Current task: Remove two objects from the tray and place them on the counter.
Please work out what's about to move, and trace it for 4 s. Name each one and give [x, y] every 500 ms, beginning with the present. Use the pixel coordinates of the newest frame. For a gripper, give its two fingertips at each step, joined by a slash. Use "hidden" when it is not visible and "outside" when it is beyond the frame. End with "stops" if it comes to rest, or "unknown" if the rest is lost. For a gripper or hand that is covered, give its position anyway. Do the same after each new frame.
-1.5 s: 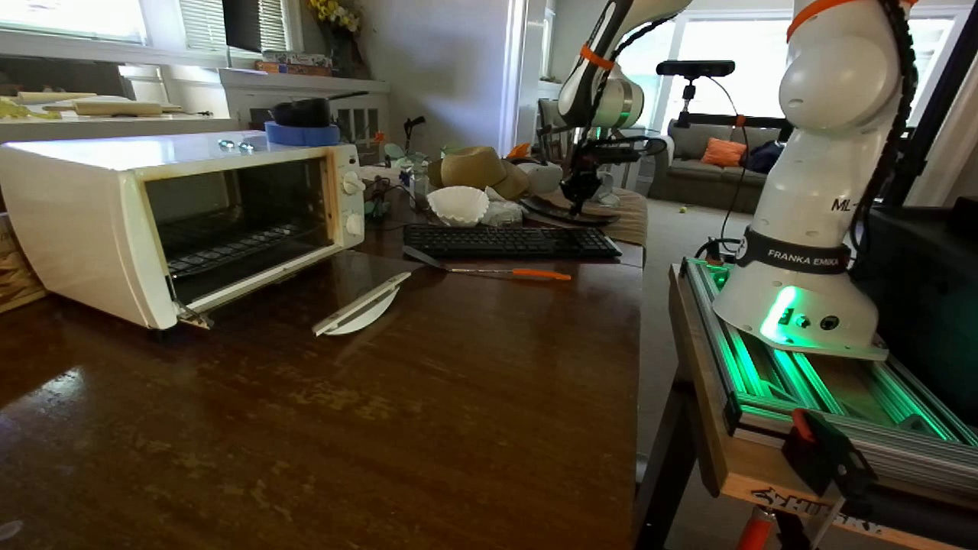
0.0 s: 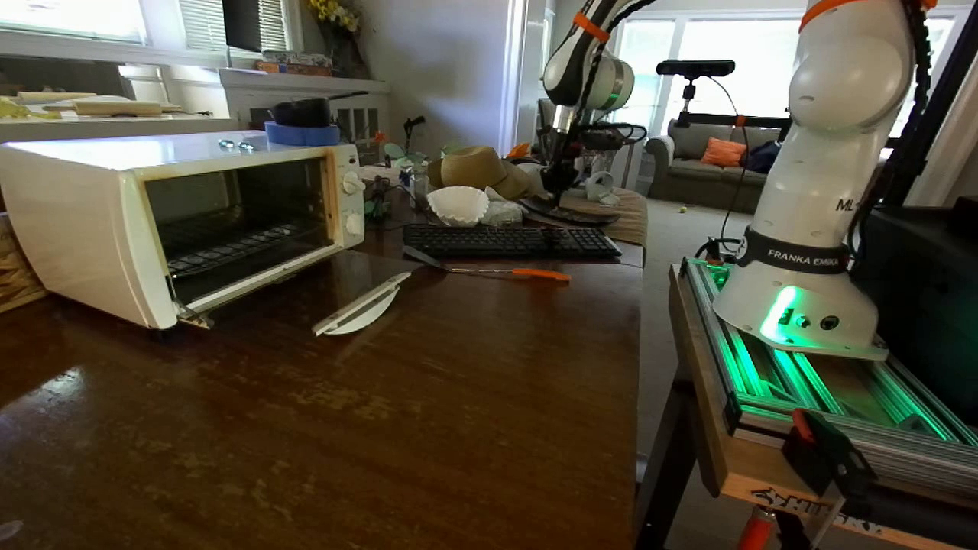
gripper: [553, 208]/[551, 209] [543, 213]/[541, 214] [541, 220]/[540, 221] [545, 222]/[538, 225] [563, 206]/[546, 213] [591, 187]/[574, 196] [600, 158]/[583, 167] [603, 122]/[585, 132] [613, 115]/[596, 125]

